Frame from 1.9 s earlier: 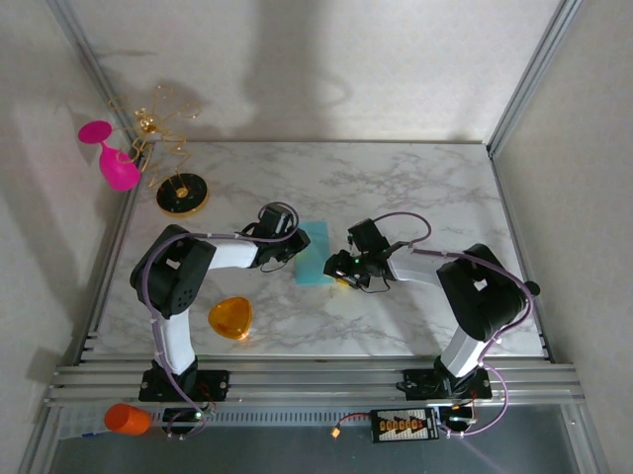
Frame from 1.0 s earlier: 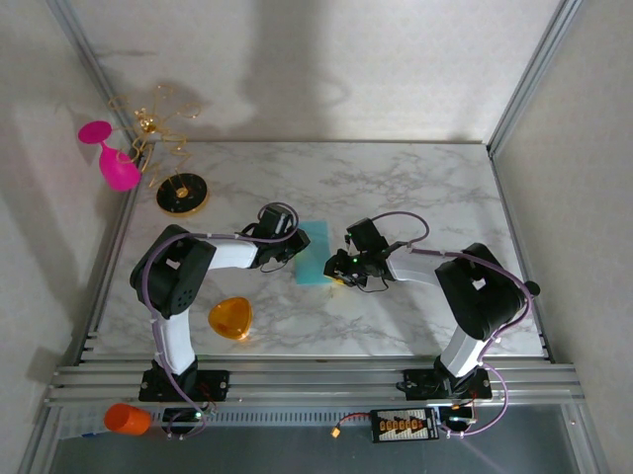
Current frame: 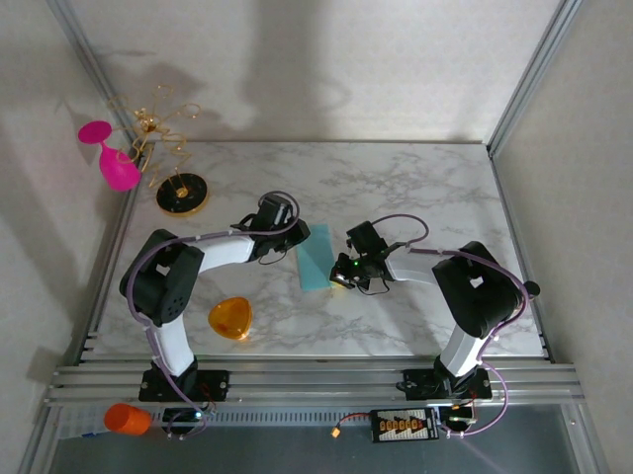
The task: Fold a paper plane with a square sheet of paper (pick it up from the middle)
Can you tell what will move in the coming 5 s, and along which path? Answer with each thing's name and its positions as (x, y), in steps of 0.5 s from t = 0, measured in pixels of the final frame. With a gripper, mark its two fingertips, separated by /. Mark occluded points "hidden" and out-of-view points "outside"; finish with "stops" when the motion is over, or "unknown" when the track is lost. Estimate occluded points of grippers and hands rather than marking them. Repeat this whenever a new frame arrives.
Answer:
robot's left gripper: (301, 235)/(306, 232) (301, 240)/(304, 239) (301, 240)/(304, 239) (301, 240)/(304, 239) (301, 240)/(304, 239) (301, 241)/(304, 239) (301, 241)/(305, 239) (301, 241)/(305, 239) (301, 241)/(305, 239) (270, 224)/(276, 219) (285, 238)/(289, 235)
robot's right gripper: (332, 281)/(332, 281) (331, 278)/(331, 279) (315, 264)/(316, 265) (310, 261)/(310, 261) (310, 262)/(310, 262) (309, 262)/(309, 262) (309, 264)/(310, 264) (309, 264)/(310, 264) (309, 265)/(310, 265) (302, 261)/(311, 265) (310, 264)/(311, 265)

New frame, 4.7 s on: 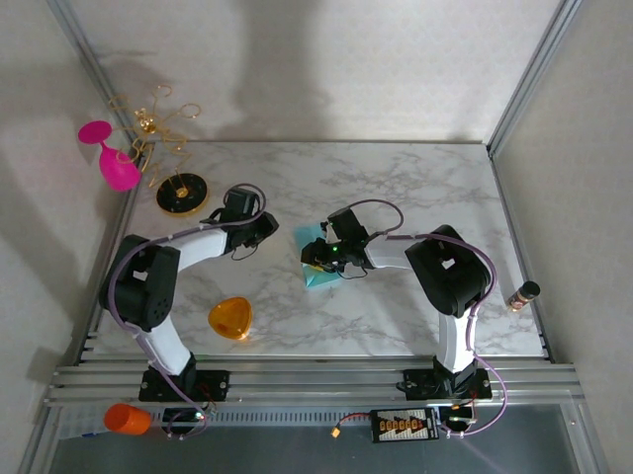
robot's left gripper: (268, 230)/(274, 225) (299, 246)/(301, 245) (302, 258)/(303, 258) (303, 258)/(303, 258) (303, 257)/(303, 257) (303, 257)/(304, 256) (305, 253)/(308, 251) (316, 277)/(318, 276) (315, 278)/(317, 277) (313, 281)/(314, 280) (315, 272)/(317, 271)
robot's right gripper: (302, 261)/(310, 265) (310, 265)/(311, 265) (310, 265)/(311, 265) (310, 265)/(311, 265) (317, 258)/(317, 259) (320, 262)/(321, 262) stops

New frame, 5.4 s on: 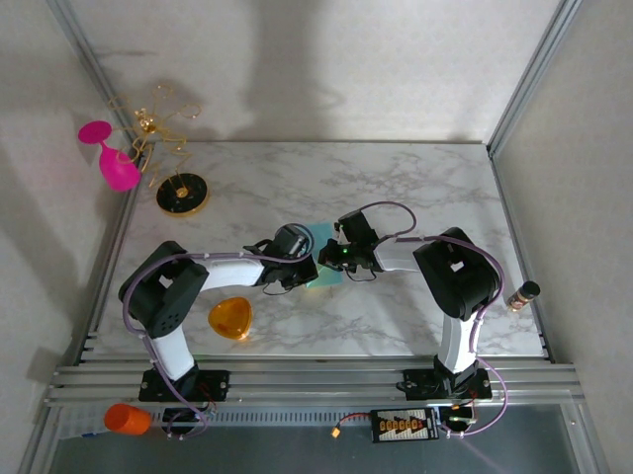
robot's right gripper: (321, 262)/(321, 263) (323, 261)/(323, 261) (318, 268)/(319, 268) (324, 263)/(325, 263) (347, 244)/(347, 244) (324, 255)/(325, 255) stops

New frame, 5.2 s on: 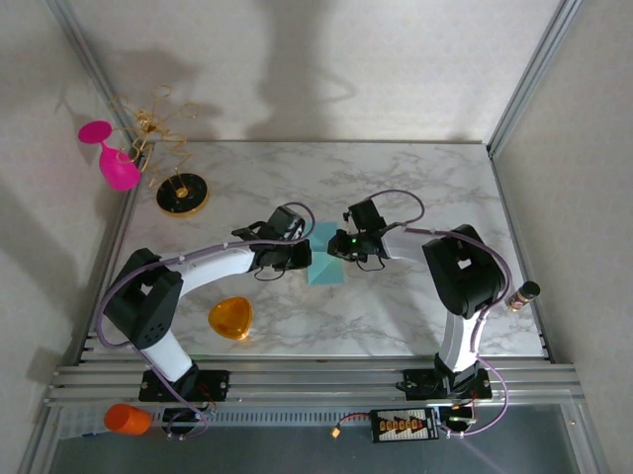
light blue paper sheet: (322, 253) (323, 253) (323, 253) (323, 253) (323, 253) (323, 253) (323, 253) (323, 253) (323, 252) (322, 247) (322, 220)
robot's left gripper: (306, 259)/(308, 259) (314, 248)/(316, 247) (312, 254)/(313, 254) (311, 256)/(311, 256) (311, 256)/(311, 256) (311, 256)/(311, 256) (311, 256)/(311, 255) (311, 256)/(311, 256) (310, 256)/(311, 255) (301, 252)/(306, 249) (281, 228)/(296, 211)
robot's right gripper: (330, 251)/(333, 252) (337, 239)/(349, 246) (338, 242)/(350, 250) (333, 251)/(343, 259) (328, 253)/(337, 260) (324, 255)/(333, 261) (325, 256)/(334, 263) (322, 255)/(329, 261) (320, 254)/(323, 256) (324, 259)/(324, 259) (324, 223)/(324, 223)

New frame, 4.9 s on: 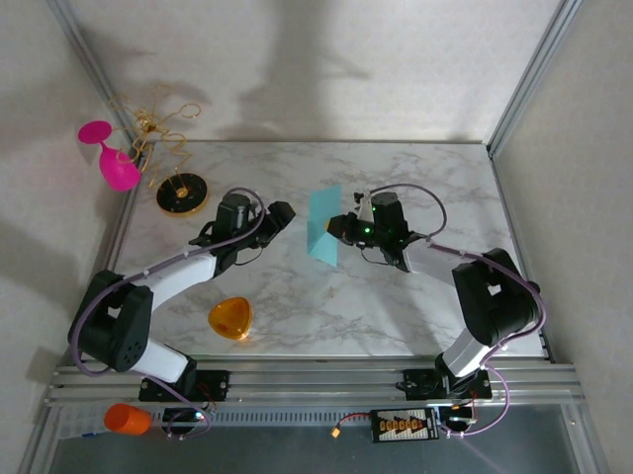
light blue paper sheet: (323, 224) (316, 207) (314, 197) (315, 190) (315, 192) (304, 202) (289, 220) (274, 237) (274, 237) (274, 237) (291, 240)
robot's left gripper: (280, 227)/(294, 213) (295, 221)/(304, 205) (308, 215)/(311, 206) (312, 203)/(314, 199) (314, 209)/(315, 207) (305, 212)/(306, 212) (269, 218)/(270, 219) (287, 241)/(299, 244) (265, 220)/(285, 214) (207, 232)/(232, 211) (211, 232)/(236, 212)
robot's right gripper: (325, 227)/(325, 228) (319, 212)/(320, 213) (318, 201)/(318, 201) (318, 197)/(318, 198) (319, 200)/(319, 200) (341, 195)/(353, 205) (370, 199)/(396, 215) (381, 198)/(406, 216) (345, 214)/(364, 225) (262, 233)/(277, 237) (270, 246)/(285, 248)

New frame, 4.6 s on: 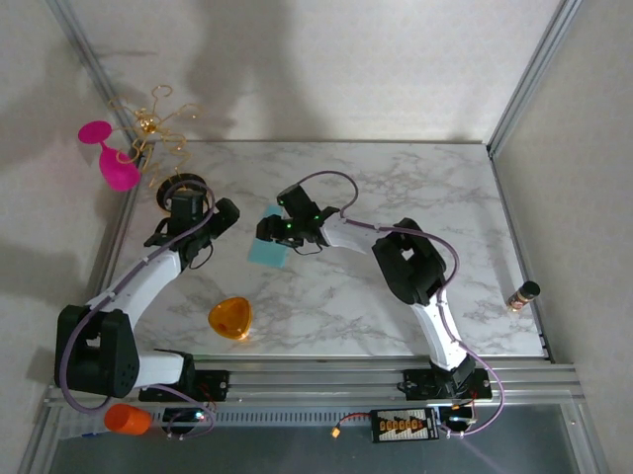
light blue paper sheet: (274, 237) (295, 240) (316, 244) (328, 246) stops
robot's left gripper: (205, 231)/(230, 210) (215, 234)/(239, 214) (253, 242)/(277, 225) (291, 264)/(310, 250) (310, 269)/(319, 262) (311, 270)/(320, 264) (316, 267)/(325, 261) (314, 264)/(322, 259) (313, 258)/(320, 253) (315, 254)/(318, 251) (316, 249)/(316, 249)
robot's right gripper: (260, 236)/(275, 239) (279, 249)/(294, 250) (321, 248)/(337, 249) (329, 244)/(342, 250) (332, 248)/(344, 254) (332, 248)/(343, 254) (332, 248)/(343, 254) (332, 248)/(343, 254) (332, 248)/(343, 254) (331, 247)/(343, 253) (331, 241)/(351, 248)

